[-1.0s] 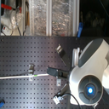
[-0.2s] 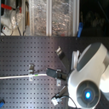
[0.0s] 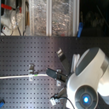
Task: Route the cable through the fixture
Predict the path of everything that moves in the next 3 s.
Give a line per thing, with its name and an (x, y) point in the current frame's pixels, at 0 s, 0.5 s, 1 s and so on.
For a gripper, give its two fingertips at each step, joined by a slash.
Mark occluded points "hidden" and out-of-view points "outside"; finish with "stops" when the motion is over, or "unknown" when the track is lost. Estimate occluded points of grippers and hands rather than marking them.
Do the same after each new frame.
white cable with green marks: (53, 76) (52, 76) (52, 78) (51, 81) (51, 82) stops
robot's right gripper: (70, 76)/(70, 75) (68, 77)/(68, 75) (65, 80)/(65, 78) (62, 80)/(62, 79) (57, 76)/(56, 75) (52, 78)/(52, 77) (53, 78)/(53, 77)

